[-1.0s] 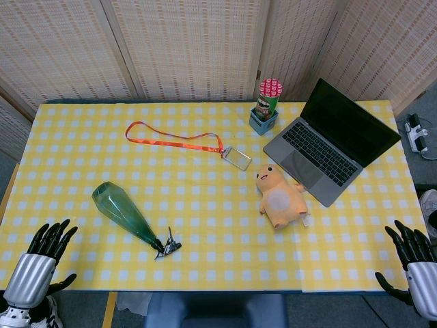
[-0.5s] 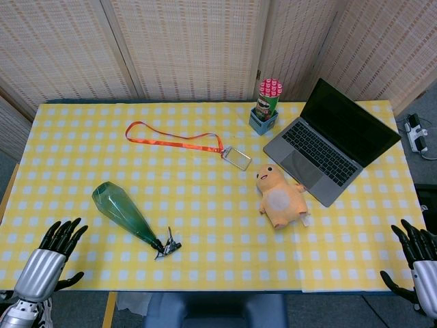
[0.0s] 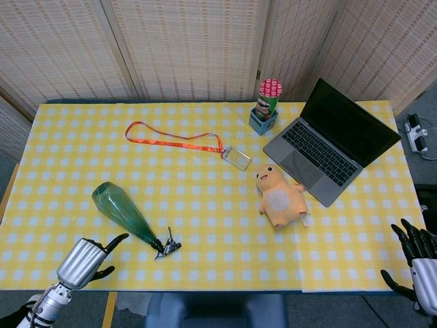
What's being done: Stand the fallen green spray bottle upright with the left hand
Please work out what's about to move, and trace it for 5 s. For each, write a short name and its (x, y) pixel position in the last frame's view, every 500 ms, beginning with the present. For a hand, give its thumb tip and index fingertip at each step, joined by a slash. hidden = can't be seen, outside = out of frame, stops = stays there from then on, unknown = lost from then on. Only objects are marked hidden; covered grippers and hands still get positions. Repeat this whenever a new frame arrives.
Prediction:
green spray bottle: (130, 217) (130, 217) (130, 216) (128, 215) (125, 213) (125, 207) (117, 209) (116, 205) (121, 189) (119, 197) (120, 195)
left robot hand: (114, 268)/(128, 235) (126, 250)/(142, 221) (134, 247)/(152, 221) (136, 239)/(150, 219) (135, 233)/(144, 215) (122, 224)/(124, 204) (113, 219)/(113, 201) (112, 216)/(108, 193) (113, 216)/(94, 169) (102, 213)/(88, 163) (58, 228)/(49, 186)
right robot hand: (382, 271)/(392, 225) (381, 267)/(390, 222) (380, 269)/(389, 223) (381, 269)/(390, 224) (380, 270)/(388, 225) (377, 272)/(384, 227) (375, 273)/(381, 227) (374, 273)/(379, 228) stops

